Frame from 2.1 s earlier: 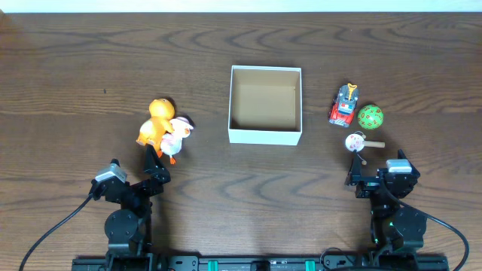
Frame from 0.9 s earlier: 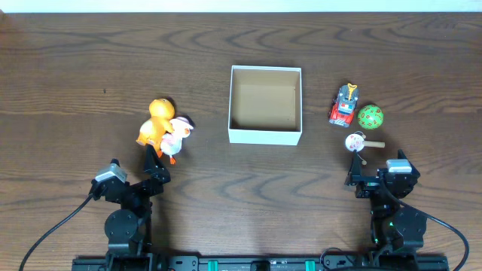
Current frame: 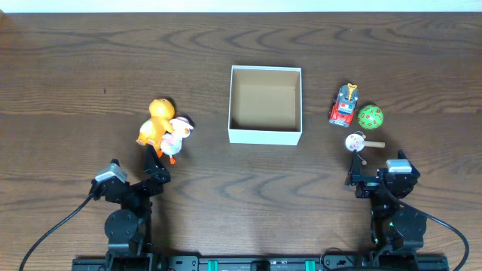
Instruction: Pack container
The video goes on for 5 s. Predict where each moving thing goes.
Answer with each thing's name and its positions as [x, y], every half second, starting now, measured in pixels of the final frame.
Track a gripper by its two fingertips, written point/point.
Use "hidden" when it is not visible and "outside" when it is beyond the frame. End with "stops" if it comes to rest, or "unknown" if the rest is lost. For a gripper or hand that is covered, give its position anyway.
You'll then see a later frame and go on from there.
robot's right gripper: [355, 151]/[397, 151] [351, 151]/[392, 149] [363, 128]/[411, 124] [350, 83]/[391, 82] [345, 79]/[380, 84] [335, 81]/[368, 89] [330, 89]/[362, 95] [331, 95]/[360, 98] [335, 95]/[357, 97] stops

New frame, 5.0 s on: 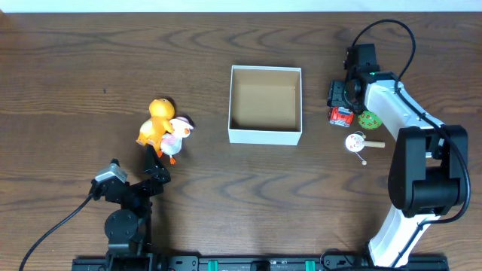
red and grey toy truck: [343, 105] [345, 105] [344, 105] [337, 100] [326, 94] [311, 102] [295, 110] [284, 117] stops
robot's right gripper: [334, 98]/[357, 101] [337, 97]/[356, 99] [338, 97]/[356, 99] [329, 92]/[347, 92] [322, 76]/[342, 74] [275, 74]/[295, 72] [266, 93]/[284, 93] [276, 106]/[293, 106] [278, 106]/[296, 106] [277, 106]/[294, 107] [277, 113]/[294, 114]

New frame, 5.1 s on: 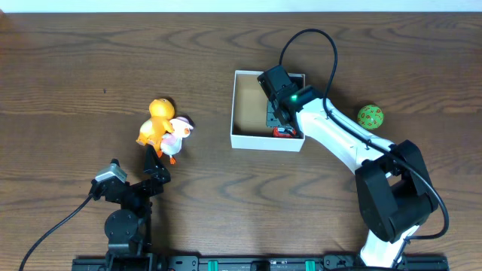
red and grey toy truck: [285, 120] [287, 120] [287, 120] [287, 120] [287, 120] [287, 120] [284, 117] [287, 111] [291, 104] stops
robot's right gripper: [278, 114]/[295, 116] [275, 114]/[299, 116] [267, 91]/[295, 91] [274, 85]/[303, 84] [274, 114]/[302, 112] [277, 121]/[296, 119] [279, 119]/[294, 118] [280, 102]/[295, 101] [288, 98]/[303, 98] stops

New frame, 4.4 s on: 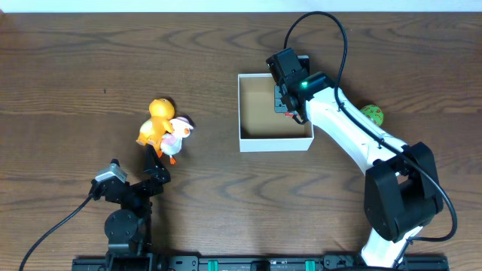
green ball with red marks: [371, 117] [371, 117] [371, 117] [371, 117] hidden hidden hidden [371, 116] [353, 95] [315, 78] [288, 109]
robot's right gripper: [286, 98]/[305, 98] [285, 98]/[305, 98] [292, 83]/[317, 84] [355, 93]/[391, 101] [370, 107]/[407, 121] [358, 110]/[392, 121] [356, 115]/[388, 123] [368, 117]/[374, 118] [365, 98]/[369, 99] [294, 85]/[299, 83] [288, 114]/[292, 113]

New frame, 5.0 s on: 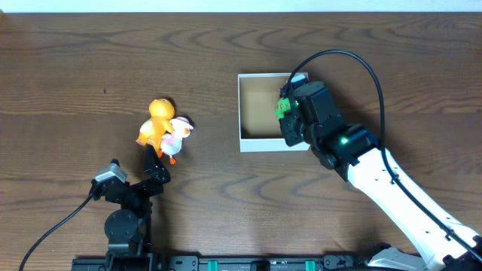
green ball with red marks: [288, 109] hidden hidden hidden hidden [297, 137] stops
robot's right gripper: [288, 114]/[292, 113] [291, 124]/[295, 123] [295, 130]/[298, 128] [288, 131]/[308, 126] [286, 125]/[306, 119] [291, 125]/[309, 120] [305, 127]/[322, 124] [353, 138]/[370, 145] [379, 134]/[393, 162] [380, 131]/[388, 157] [378, 134]/[383, 158]

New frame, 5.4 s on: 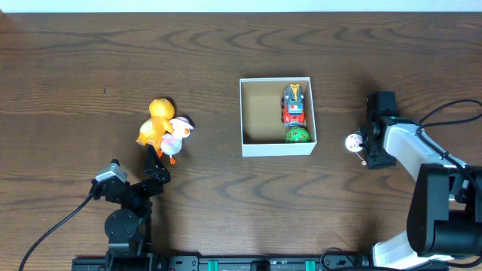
white rattle drum with wooden handle: [361, 144] [362, 149] [361, 147] [357, 127] [342, 96] [305, 73] [265, 84] [260, 104] [265, 118] [269, 120] hidden
robot's right gripper: [374, 139]/[379, 162] [377, 145]/[378, 151] [375, 142]/[375, 146] [367, 119]/[369, 123] [364, 79]/[366, 82] [304, 39]/[307, 41] [255, 62]/[261, 62] [256, 90]/[260, 90] [260, 105]/[264, 104] [262, 112]/[266, 108] [255, 120]/[259, 114]

